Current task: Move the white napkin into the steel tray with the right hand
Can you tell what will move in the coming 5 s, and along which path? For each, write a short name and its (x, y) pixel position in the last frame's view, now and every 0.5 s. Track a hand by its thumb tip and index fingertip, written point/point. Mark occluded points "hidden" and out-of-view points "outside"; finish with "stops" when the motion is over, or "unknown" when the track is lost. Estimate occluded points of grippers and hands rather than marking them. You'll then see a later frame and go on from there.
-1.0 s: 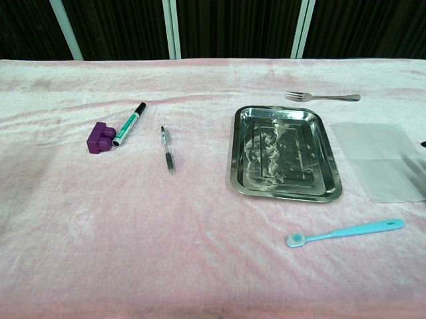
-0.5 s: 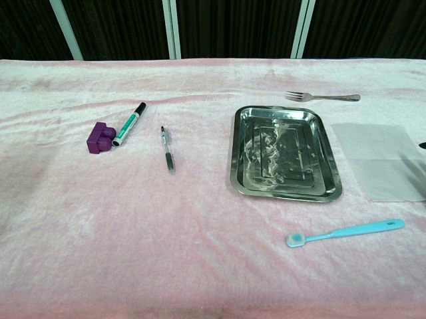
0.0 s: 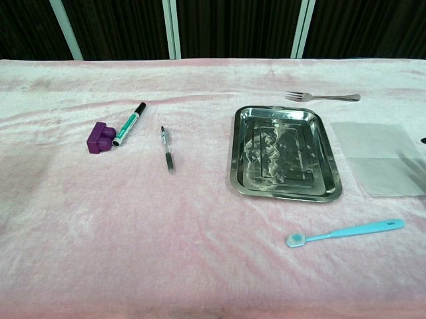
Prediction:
white napkin: (386, 159) (378, 146) (339, 141) (290, 141) (283, 145) (283, 145) (284, 147) stops
right robot hand: outside (409, 175)/(411, 171) (359, 166)/(360, 161) (320, 162)/(320, 157) (310, 170)/(310, 166) (317, 169)/(317, 165) (316, 172)/(317, 168) (318, 173)/(319, 169) (314, 176)/(315, 172) (313, 180)/(300, 155) (309, 161)/(294, 128)

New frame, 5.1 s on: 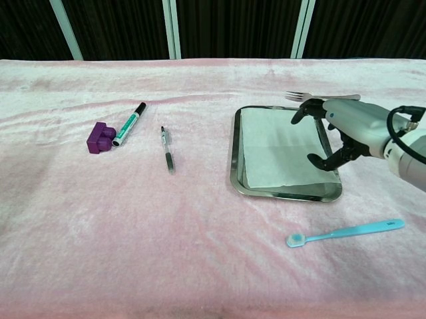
right robot hand: (308, 156)/(293, 123) (293, 150)/(278, 121) (287, 160)/(271, 133) (284, 168)/(268, 142) (288, 170)/(274, 144) (284, 170)/(272, 144) (280, 170)/(270, 143) (278, 169)/(268, 142) (278, 167)/(267, 140) (274, 165)/(264, 138) (323, 130)/(308, 95)

